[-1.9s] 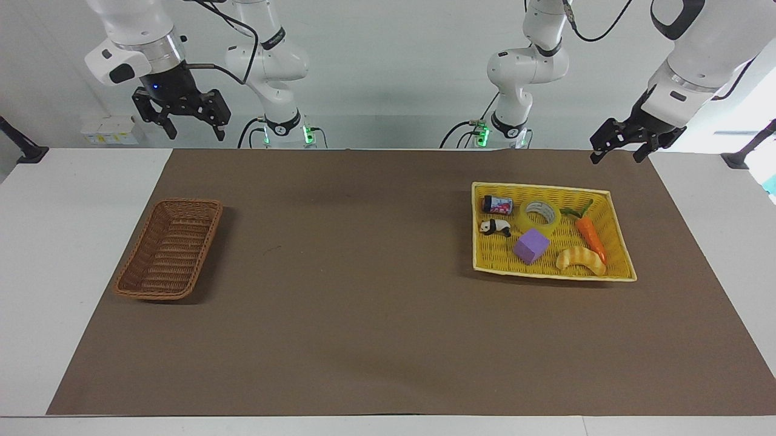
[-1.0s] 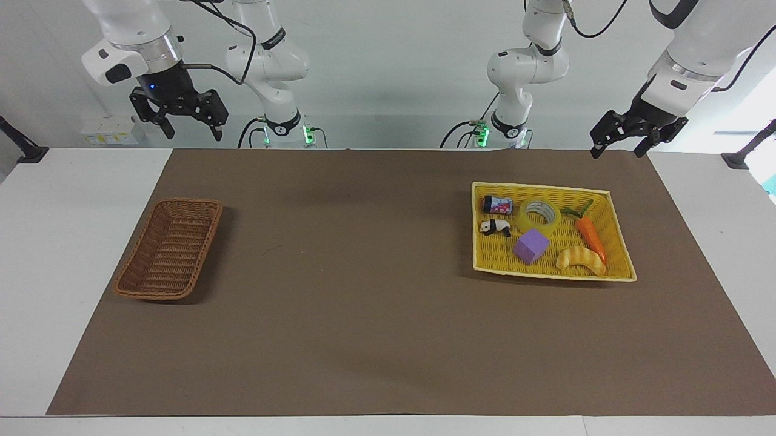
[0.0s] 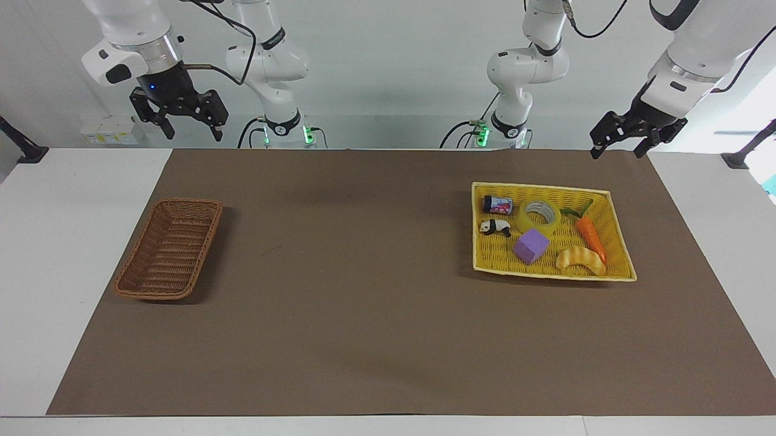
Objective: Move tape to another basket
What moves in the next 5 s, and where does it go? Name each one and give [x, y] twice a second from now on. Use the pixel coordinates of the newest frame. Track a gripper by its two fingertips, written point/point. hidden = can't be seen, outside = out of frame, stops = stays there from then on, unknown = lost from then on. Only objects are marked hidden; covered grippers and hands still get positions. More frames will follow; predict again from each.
yellow tape roll: [538, 217] [538, 217] [538, 217] [538, 217] [538, 217] [538, 217] [539, 218] [549, 215] [536, 209] [475, 196] [409, 175]
robot's left gripper: [597, 155]/[637, 154] [595, 157]/[635, 156] [588, 174]/[626, 172] [583, 195]/[619, 195] [565, 210]/[598, 212] [546, 218]/[576, 219] [550, 222]/[557, 222] [561, 218]/[568, 218] [555, 213]/[563, 215] [483, 204]/[490, 206] [421, 186]/[427, 190]
robot's right gripper: [173, 136]/[218, 138] [173, 136]/[218, 138] [173, 136]/[218, 138] [173, 140]/[217, 142] [173, 152]/[218, 153] [175, 159]/[219, 160] [184, 160]/[228, 161] [223, 158]/[263, 154] [275, 151]/[310, 140] [332, 151]/[363, 137] [384, 166]/[413, 151]

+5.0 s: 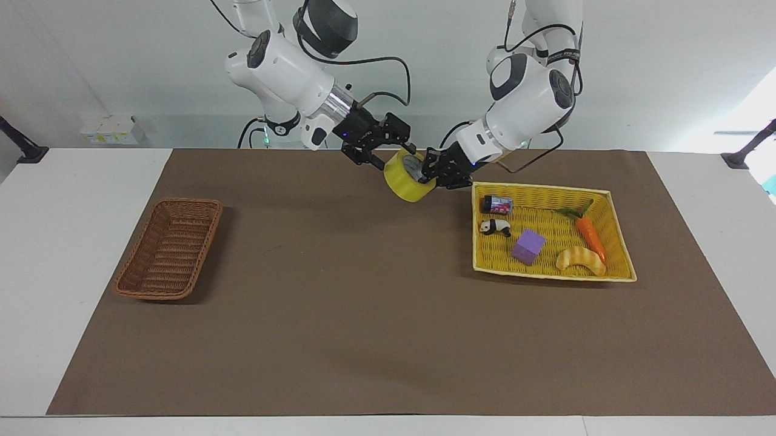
yellow tape roll: [410, 176] [392, 168] [392, 168] [379, 164] [322, 149] [248, 148] [195, 161] [178, 195] [175, 214] [176, 230] [176, 239]
robot's left gripper: [421, 186]/[428, 190] [402, 178]/[408, 183] [401, 178]/[407, 183] [398, 172]/[415, 185] [422, 159]/[446, 181] [479, 190]/[508, 204] [561, 210]/[597, 215] [594, 185]/[634, 185] [604, 173]/[645, 170] [596, 169]/[637, 168] [595, 166]/[636, 165]
robot's right gripper: [384, 166]/[413, 151] [370, 168]/[398, 151] [376, 165]/[395, 153] [367, 163]/[383, 154] [321, 155]/[322, 155] [240, 155]/[240, 155] [184, 165]/[185, 165] [176, 200]/[176, 200] [171, 220]/[171, 220] [174, 240]/[175, 240] [166, 245]/[176, 240]

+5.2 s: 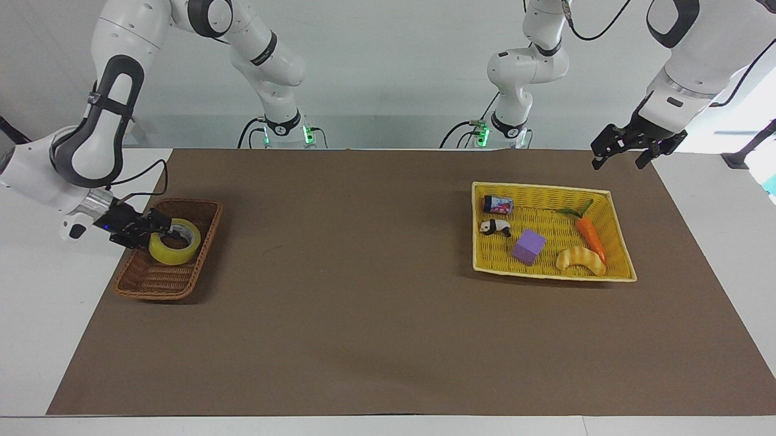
robot's right gripper: [159, 248]/[178, 238] [150, 258]/[177, 243] [145, 261]/[181, 246] [167, 238]/[210, 232] [199, 197]/[241, 198] [179, 138]/[222, 141] [187, 132]/[229, 136] [192, 130]/[233, 135] [192, 131]/[234, 135] [191, 132]/[233, 134] [184, 131]/[227, 133]

